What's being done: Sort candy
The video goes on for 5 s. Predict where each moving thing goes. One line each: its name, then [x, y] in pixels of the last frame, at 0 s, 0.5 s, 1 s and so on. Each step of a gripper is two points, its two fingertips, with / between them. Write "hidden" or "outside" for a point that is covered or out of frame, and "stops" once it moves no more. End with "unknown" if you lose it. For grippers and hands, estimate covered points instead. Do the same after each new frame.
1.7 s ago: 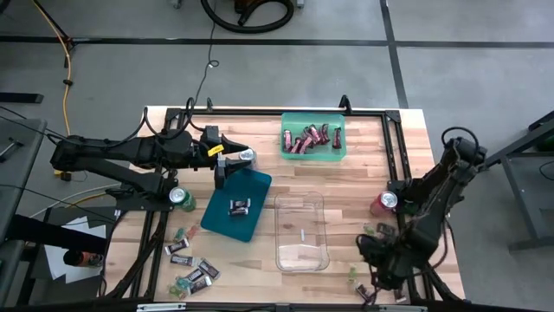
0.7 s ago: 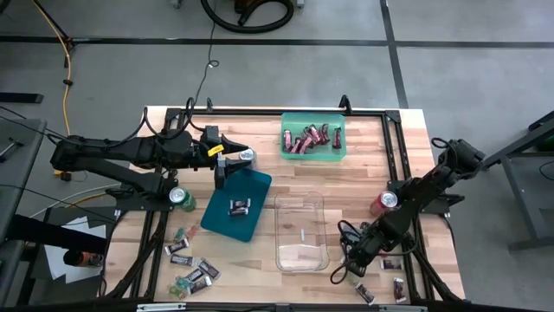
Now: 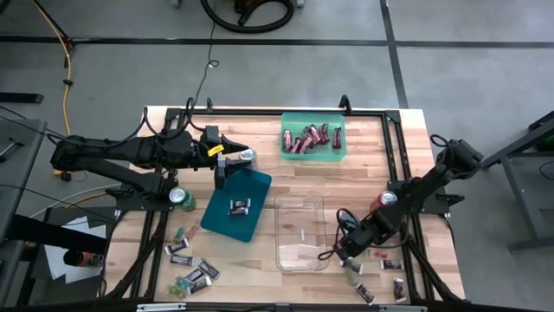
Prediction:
dark wrapped chocolate bar: hidden hidden hidden [303, 192] [284, 179] hidden hidden hidden [248, 192] stops
robot's left gripper: [248, 149]/[251, 161] [248, 149]/[251, 161] [233, 135]/[235, 148] [232, 135]/[233, 148] [232, 134]/[233, 147] [231, 132]/[233, 145] [231, 132]/[233, 145] [231, 132]/[233, 145] [231, 132]/[233, 145] [235, 138]/[236, 150] [224, 207]/[222, 222]
robot's right gripper: [344, 248]/[350, 244] [346, 248]/[350, 245] [343, 218]/[343, 218] [295, 184]/[295, 183] [281, 178]/[281, 178] [247, 191]/[247, 191] [246, 192]/[246, 192] [248, 196]/[250, 189] [265, 184]/[266, 172] [309, 188]/[313, 177] [316, 180]/[322, 171]

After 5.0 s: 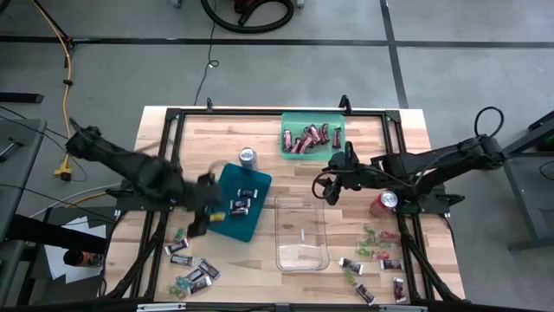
dark wrapped chocolate bar: [182, 259] hidden hidden hidden hidden hidden [238, 201] [254, 193] [261, 190] stops
robot's left gripper: [224, 207]/[222, 222] [187, 254]/[182, 268] [188, 253]/[184, 266] [187, 258]/[187, 260] [192, 259]/[192, 260] [222, 213]/[222, 213] [231, 194]/[231, 194] [233, 203]/[233, 203] [249, 170]/[249, 170] stops
robot's right gripper: [316, 180]/[322, 171] [319, 180]/[325, 171] [319, 180]/[325, 171] [319, 180]/[325, 171] [320, 180]/[326, 171] [320, 180]/[326, 171] [320, 180]/[326, 171] [322, 186]/[326, 177] [356, 255]/[358, 246] [372, 294]/[380, 285] [363, 297]/[372, 289]

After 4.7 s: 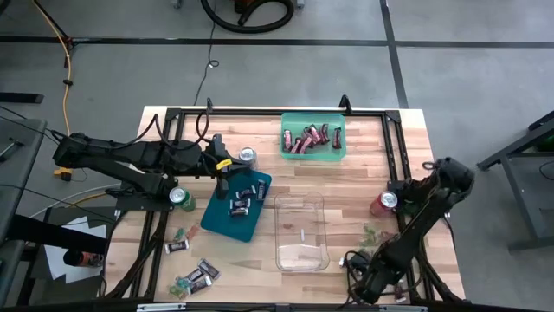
dark wrapped chocolate bar: hidden hidden hidden hidden [287, 208] [248, 194] [233, 198] [234, 205] stops
robot's left gripper: [250, 166]/[250, 166] [250, 166]/[250, 166] [249, 166]/[249, 166] [249, 164]/[249, 164] [252, 159]/[252, 159] [247, 142]/[247, 142] [240, 134]/[240, 134] [239, 133]/[239, 133] [239, 133]/[239, 133] [237, 131]/[237, 131] [235, 129]/[235, 129]
robot's right gripper: [366, 295]/[376, 288] [362, 296]/[371, 289] [381, 293]/[382, 293] [353, 256]/[353, 256] [284, 197]/[284, 197] [248, 186]/[248, 186] [235, 196]/[235, 196] [239, 202]/[239, 201] [239, 205]/[240, 195] [285, 204]/[282, 193] [332, 226]/[333, 216]

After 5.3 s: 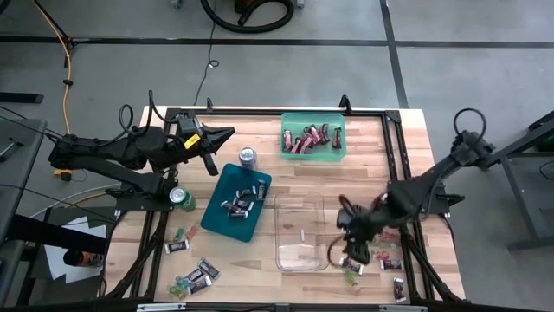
dark wrapped chocolate bar: [351, 265] hidden hidden hidden [350, 222] [320, 199] [272, 196] [231, 201] [236, 205] stops
robot's left gripper: [235, 129]/[235, 129] [235, 129]/[235, 129] [235, 129]/[235, 129] [235, 130]/[235, 130] [234, 129]/[234, 129] [234, 128]/[234, 128] [233, 126]/[233, 126] [233, 124]/[233, 124] [233, 124]/[233, 124] [233, 125]/[233, 125] [225, 121]/[225, 121]
robot's right gripper: [344, 252]/[345, 241] [359, 271]/[360, 259] [355, 272]/[357, 260] [357, 267]/[357, 265] [362, 235]/[362, 235] [331, 195]/[331, 195] [259, 187]/[259, 187] [240, 199]/[240, 199] [244, 204]/[244, 204] [235, 204]/[236, 194] [265, 201]/[263, 188]

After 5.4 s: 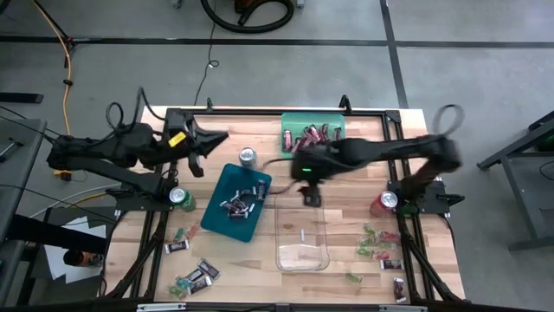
robot's left gripper: [228, 134]/[228, 134] [243, 148]/[243, 148] [233, 204]/[232, 210] [207, 247]/[200, 261] [210, 255]/[203, 267] [213, 259]/[205, 272] [213, 259]/[207, 268] [203, 262]/[203, 263] [235, 174]/[235, 175] [243, 194]/[243, 194] [240, 195]/[243, 199]
robot's right gripper: [300, 192]/[300, 179] [325, 185]/[329, 174] [327, 182]/[332, 171] [328, 182]/[333, 171] [329, 182]/[334, 172] [331, 182]/[336, 171] [332, 180]/[337, 170] stops

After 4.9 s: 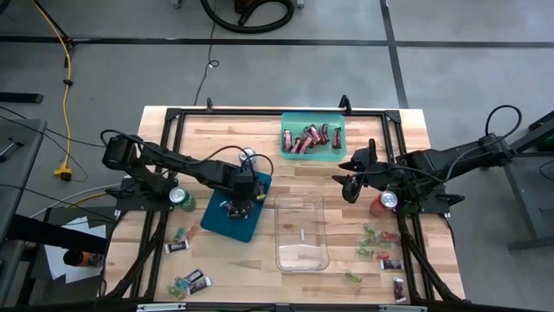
robot's left gripper: [241, 197]/[242, 199] [240, 189]/[246, 198] [207, 229]/[206, 240] [200, 268]/[194, 279] [202, 269]/[195, 279] [202, 270]/[198, 275] [207, 250]/[207, 250] [205, 252]/[205, 254] [197, 258]/[206, 270] [193, 255]/[205, 267] [200, 253]/[202, 254]

